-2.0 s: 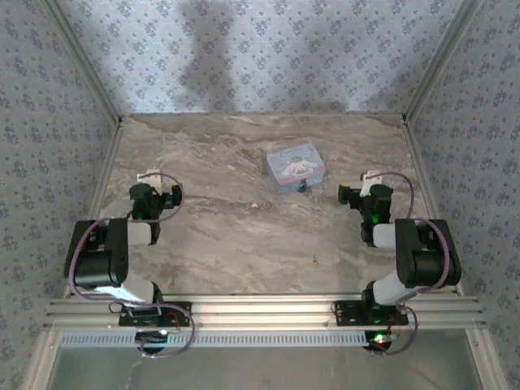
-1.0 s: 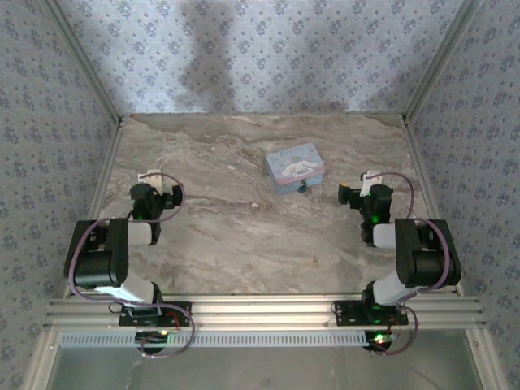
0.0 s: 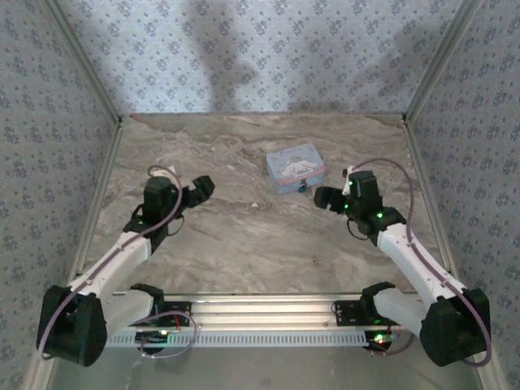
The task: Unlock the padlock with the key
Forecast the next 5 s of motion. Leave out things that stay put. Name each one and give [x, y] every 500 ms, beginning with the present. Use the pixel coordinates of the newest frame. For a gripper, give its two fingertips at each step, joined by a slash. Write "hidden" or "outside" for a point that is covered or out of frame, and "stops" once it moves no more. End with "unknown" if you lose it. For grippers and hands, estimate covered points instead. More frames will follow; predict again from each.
small metal key: [315, 260] [315, 260] hidden hidden hidden hidden hidden hidden [294, 205] [292, 202] [292, 202]
robot's left gripper: [189, 190]/[209, 180] [220, 199]/[240, 191] [220, 197]/[240, 189] [220, 197]/[240, 189] [220, 197]/[240, 190] [220, 198]/[240, 190] [219, 198]/[240, 190] [227, 192]/[245, 185] [266, 187]/[277, 187] [281, 195]/[290, 195] [289, 196]/[293, 196]
robot's right gripper: [319, 193]/[343, 198] [307, 247]/[325, 247] [310, 263]/[322, 263] [311, 263]/[319, 262] [312, 263]/[319, 262] [313, 262]/[317, 262] [315, 261]/[316, 261] [308, 236]/[308, 236] [295, 207]/[296, 207] stops

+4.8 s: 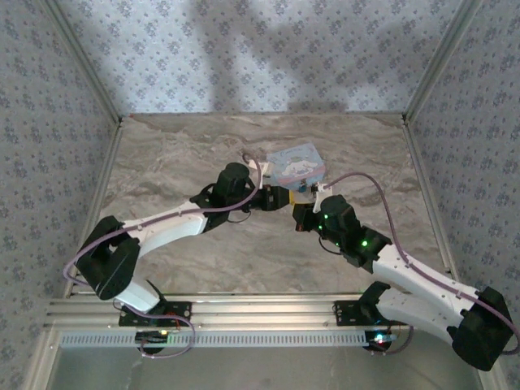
small metal key: [292, 202] [292, 202] [271, 188] [273, 191] [272, 192] [271, 192] [282, 190] [314, 189] hidden hidden hidden
light blue cartoon tin box: [296, 168] [296, 168] [296, 168] [296, 168] [296, 168] [296, 168] [296, 168] [296, 168] [296, 168] [296, 168] [287, 177]
small blue padlock: [302, 188] [302, 188] [302, 188] [302, 188] hidden hidden [302, 188] [302, 188] [302, 188] [302, 188] [292, 197]
robot's left gripper: [287, 196]/[293, 196] [290, 197]/[290, 197] [269, 181]/[269, 181] [271, 186]/[271, 186] [272, 186]/[272, 186] [272, 185]/[272, 185] [268, 182]/[275, 185] [264, 168]/[277, 172] [290, 172]/[302, 177] [290, 179]/[302, 184] [277, 189]/[289, 195]
robot's right gripper: [294, 206]/[294, 206] [293, 205]/[295, 205] [297, 193]/[305, 192] [275, 198]/[279, 195] [270, 197]/[272, 195] [272, 195]/[272, 195] [276, 197]/[277, 197] [323, 197]/[323, 197] [342, 211]/[343, 211] [344, 214]/[344, 214] [345, 215]/[346, 215]

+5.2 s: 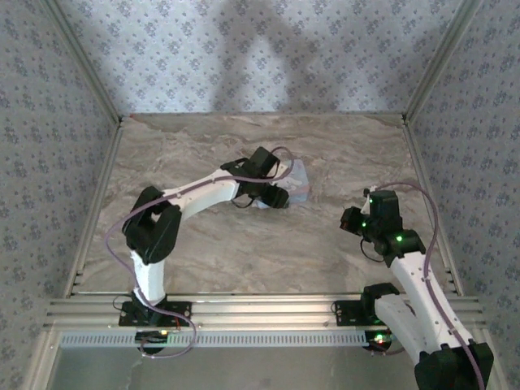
small metal key: hidden hidden hidden [277, 194] [260, 188] [258, 188] [256, 189] stops
light blue cartoon tin box: [281, 184] [262, 194] [253, 192] stops
small blue padlock: [284, 204] [260, 215] [247, 212] [249, 211] [248, 212] [247, 212] hidden hidden hidden hidden hidden
robot's left gripper: [270, 194]/[283, 200] [248, 202]/[262, 207] [233, 195]/[249, 199] [216, 201]/[237, 206] [218, 214]/[238, 216] [229, 219]/[243, 220] [238, 214]/[251, 216] [241, 213]/[251, 215] [245, 214]/[254, 215] [245, 213]/[251, 213] [246, 213]/[250, 213]
robot's right gripper: [344, 215]/[345, 216] [341, 214]/[341, 214] [327, 211]/[328, 211] [283, 201]/[283, 201] [264, 192]/[264, 192] [261, 193]/[262, 193] stops

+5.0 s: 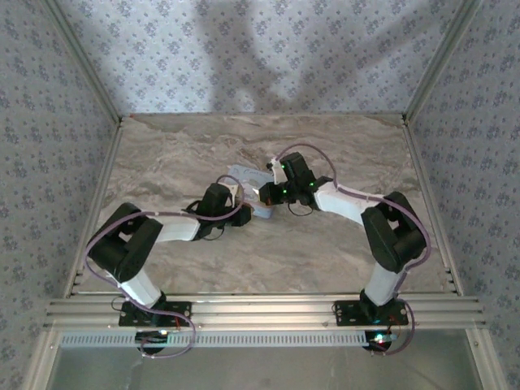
small metal key: [256, 192] [271, 202] [274, 219] [270, 219] [266, 220] [264, 217] [263, 215] stops
robot's right gripper: [259, 196]/[260, 195] [275, 205]/[275, 204] [274, 225]/[274, 225] [268, 229]/[268, 229] [266, 226]/[267, 226] [265, 222]/[266, 222] [266, 219]/[266, 219] stops

